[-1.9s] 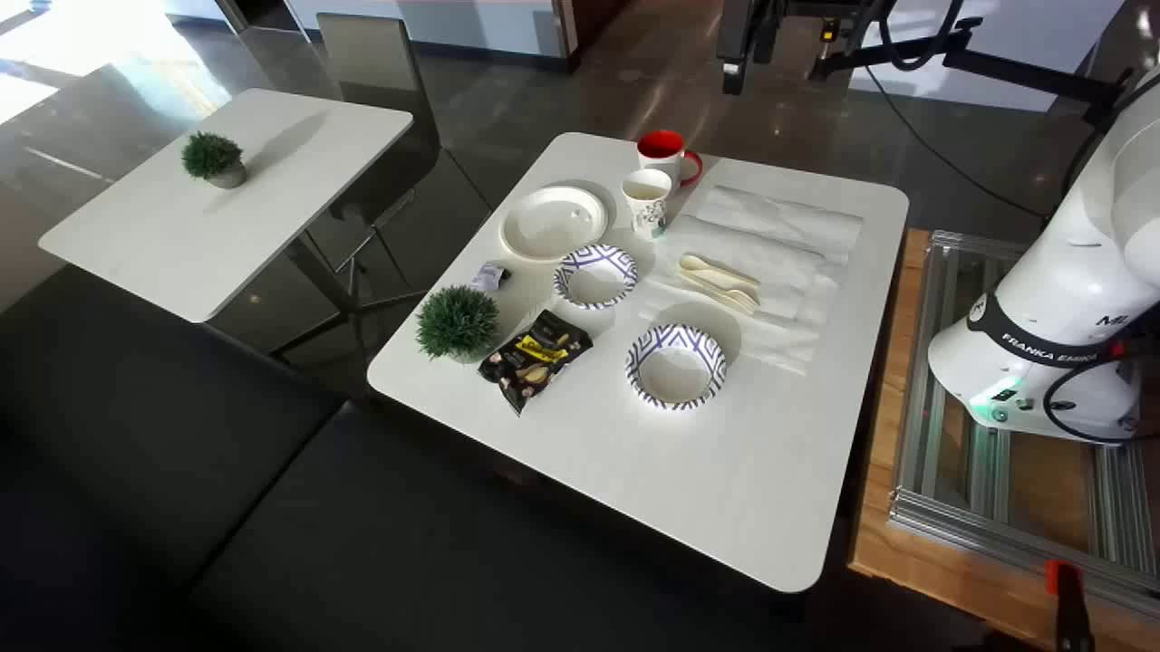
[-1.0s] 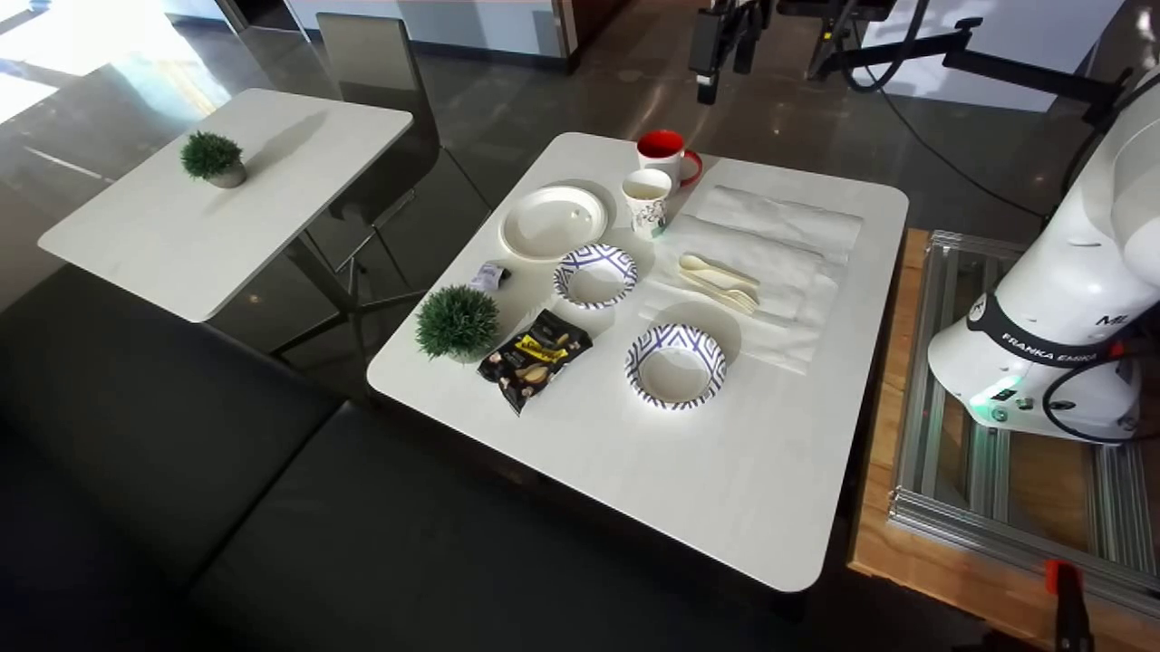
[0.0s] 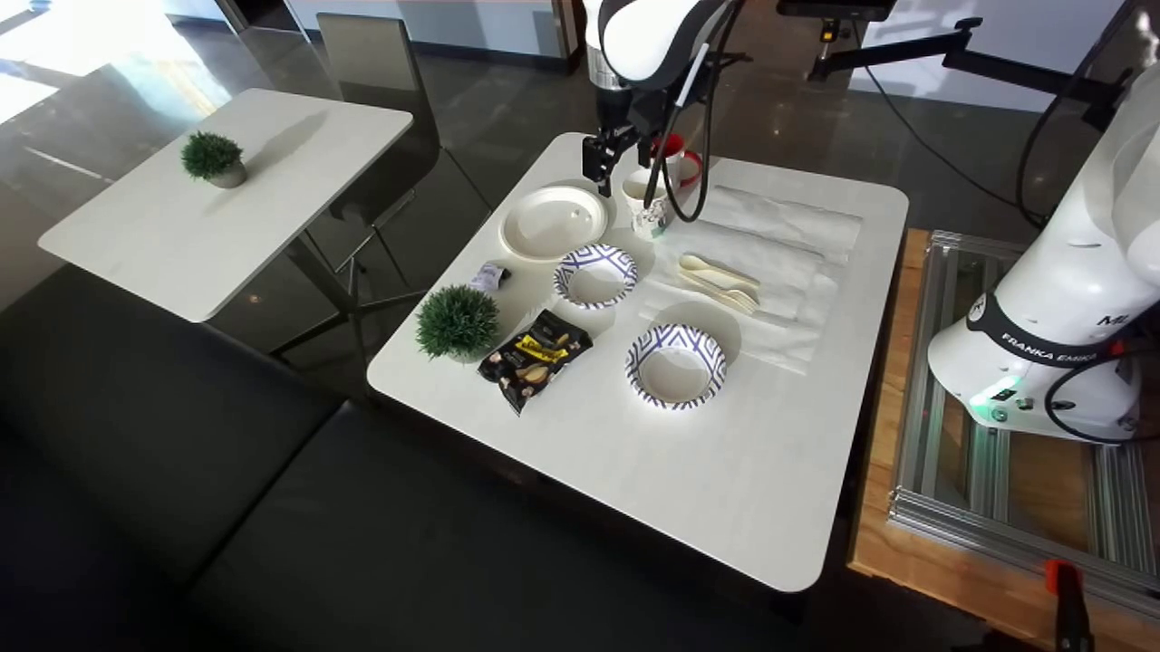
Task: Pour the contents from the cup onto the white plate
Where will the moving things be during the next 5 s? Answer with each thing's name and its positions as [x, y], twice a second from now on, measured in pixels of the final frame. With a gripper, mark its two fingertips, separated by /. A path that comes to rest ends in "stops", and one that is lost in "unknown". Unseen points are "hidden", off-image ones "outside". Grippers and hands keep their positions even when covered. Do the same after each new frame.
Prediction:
patterned paper cup: [647, 203] [647, 203] [647, 203] [647, 203] [644, 198] [626, 187] [612, 183] [596, 198] [548, 197] [520, 204] [515, 211]
gripper: [643, 164]/[607, 192] [637, 182]/[606, 204] [629, 194]/[617, 202] [631, 195]/[622, 202] [628, 195]/[626, 196] [612, 167]/[611, 168] [594, 157]/[592, 158] [583, 172]/[581, 173] [533, 168]/[531, 168] [514, 174]/[512, 174] [515, 182]/[514, 181]

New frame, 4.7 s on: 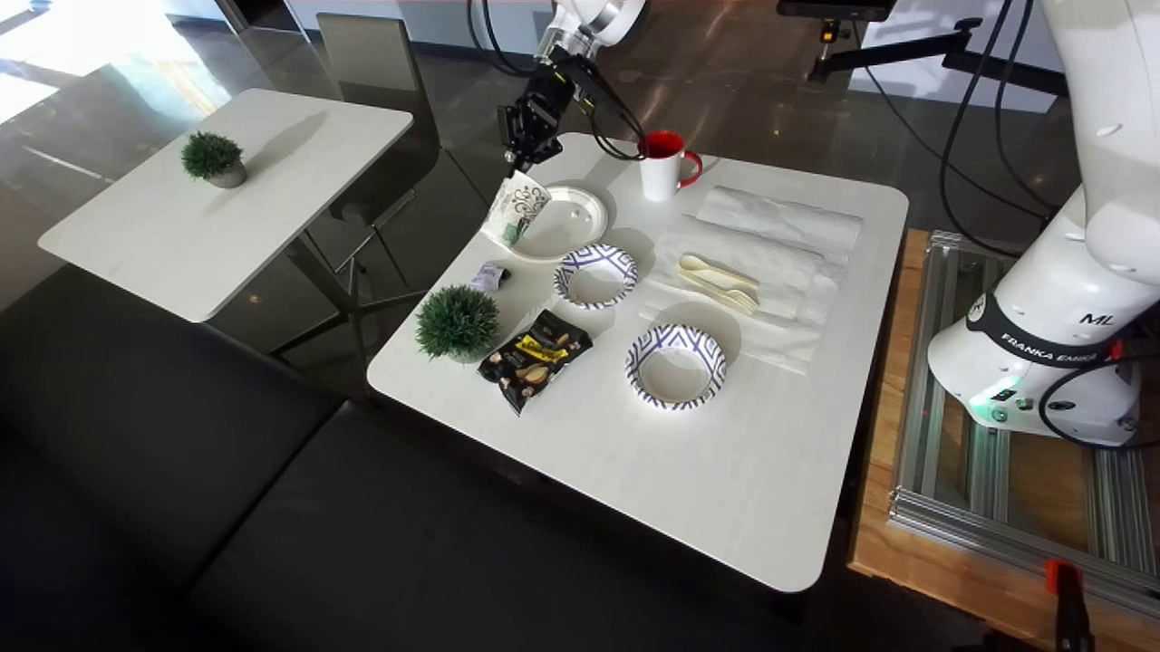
patterned paper cup: [515, 210] [516, 211] [519, 212] [520, 212] [515, 210] [515, 203] [507, 205] [501, 206] [500, 204] [497, 201] [494, 195]

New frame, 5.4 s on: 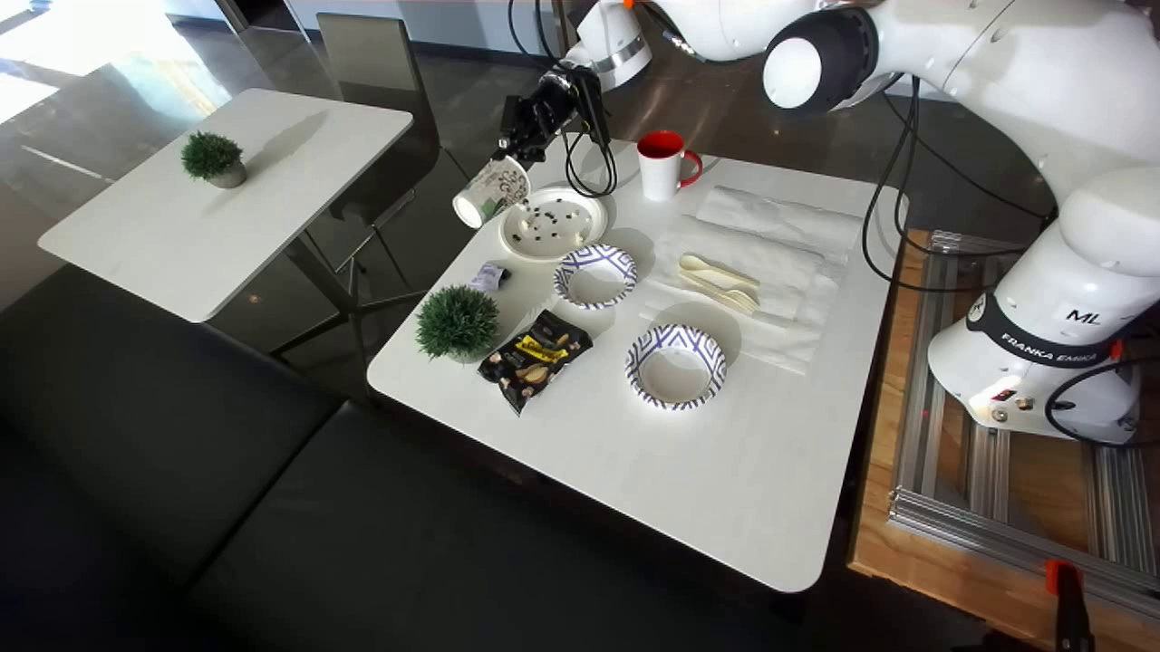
patterned paper cup: [491, 190] [489, 188] [489, 186] [489, 179] [485, 169] [486, 165] [487, 159] [486, 143] [484, 129] [487, 130] [475, 119]
gripper: [500, 166]/[499, 164] [498, 163]/[497, 161] [499, 160]/[498, 158] [498, 153]/[498, 151] [496, 145]/[496, 143] [498, 142]/[498, 140] [500, 136]/[499, 134] [496, 112]/[496, 110] [501, 109]/[501, 106] [503, 112]/[502, 109] [496, 100]/[496, 97]

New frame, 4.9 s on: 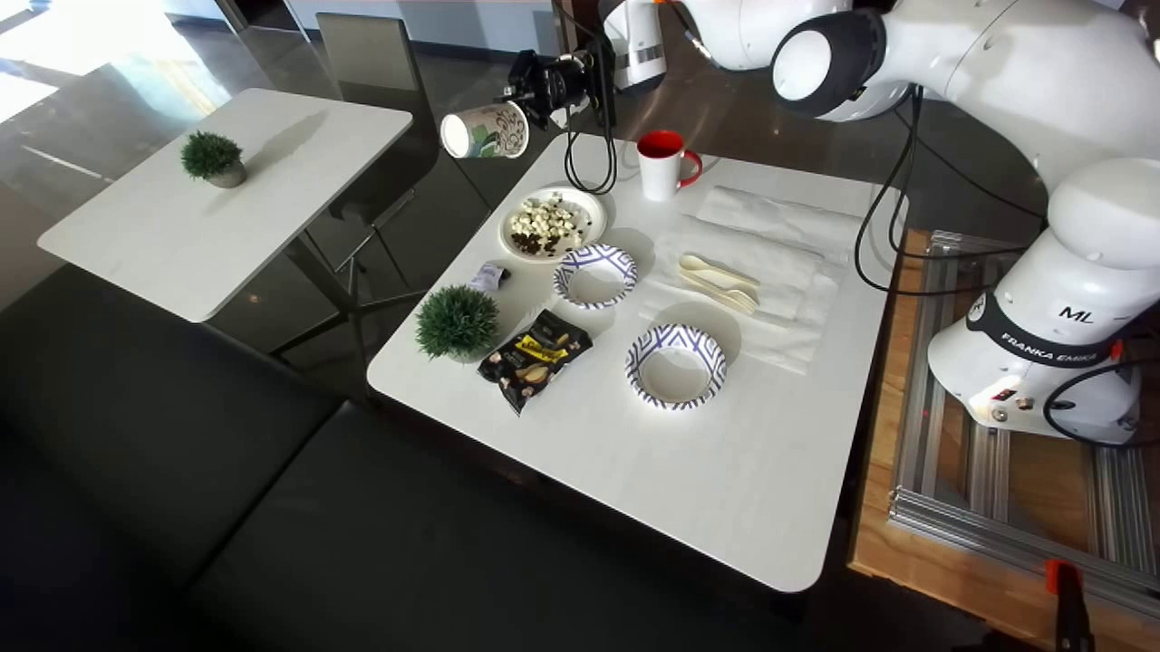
patterned paper cup: [486, 130] [445, 88] [401, 80] [423, 95] [482, 105] [511, 132] [558, 142] [606, 114] [620, 117] [609, 125] [599, 136]
gripper: [500, 111]/[500, 108] [461, 61]/[460, 59] [410, 44]/[409, 42] [429, 63]/[427, 61] [482, 74]/[481, 73] [502, 109]/[500, 109] [546, 126]/[545, 126] [595, 104]/[593, 105] [605, 117]/[604, 118] [594, 121]/[593, 123] [584, 133]/[583, 135]

